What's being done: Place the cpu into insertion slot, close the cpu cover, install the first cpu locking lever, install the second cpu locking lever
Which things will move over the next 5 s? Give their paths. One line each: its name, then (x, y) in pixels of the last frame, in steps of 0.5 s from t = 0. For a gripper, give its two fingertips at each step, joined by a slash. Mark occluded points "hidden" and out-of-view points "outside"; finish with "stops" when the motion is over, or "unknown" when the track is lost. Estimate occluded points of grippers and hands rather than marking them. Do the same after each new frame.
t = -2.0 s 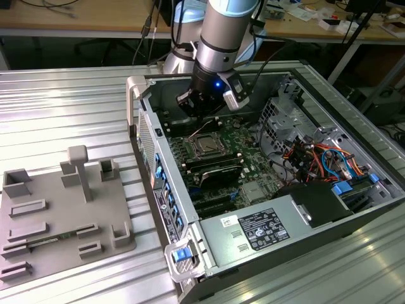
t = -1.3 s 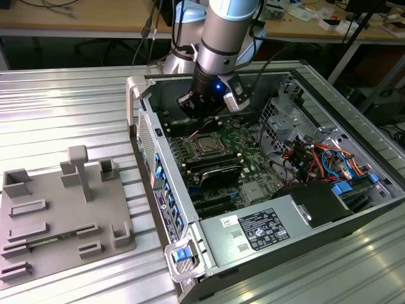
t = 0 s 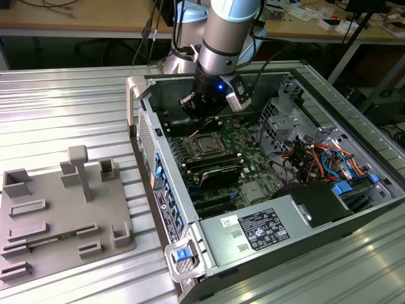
gripper: (200, 124)/(200, 124) (202, 123)/(202, 123) (204, 123)/(204, 123) (208, 123)/(207, 123) (209, 123)/(209, 124) (209, 125)/(209, 125) stops

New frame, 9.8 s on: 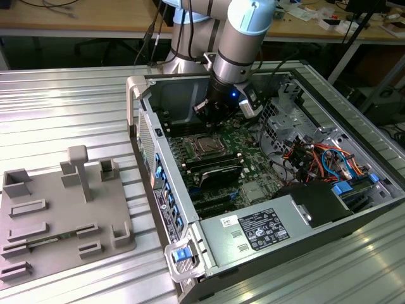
gripper: (212, 128)/(212, 128) (213, 130)/(213, 130) (215, 133)/(215, 133) (220, 133)/(220, 133) (221, 131)/(220, 132) (222, 132)/(222, 132) (224, 136)/(224, 136) (226, 137)/(226, 137) (228, 140)/(228, 140) (229, 142)/(229, 142) (230, 145)/(230, 145)

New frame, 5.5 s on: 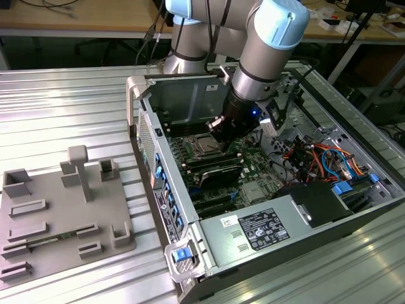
gripper: (226, 146)/(226, 146) (222, 147)/(221, 147) (217, 149)/(217, 149) (213, 150)/(213, 150) (208, 151)/(208, 151) (204, 152)/(204, 152) (202, 153)/(202, 153) stops

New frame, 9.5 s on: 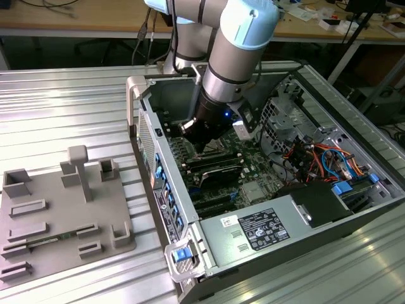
gripper: (200, 149)/(200, 149) (205, 144)/(205, 145) (211, 143)/(211, 143) (216, 141)/(216, 141) (219, 139)/(219, 139) (221, 141)/(221, 141) (220, 144)/(220, 144) (218, 144)/(217, 144) (216, 146)/(215, 146) (212, 147)/(212, 148) (210, 149)/(210, 149)

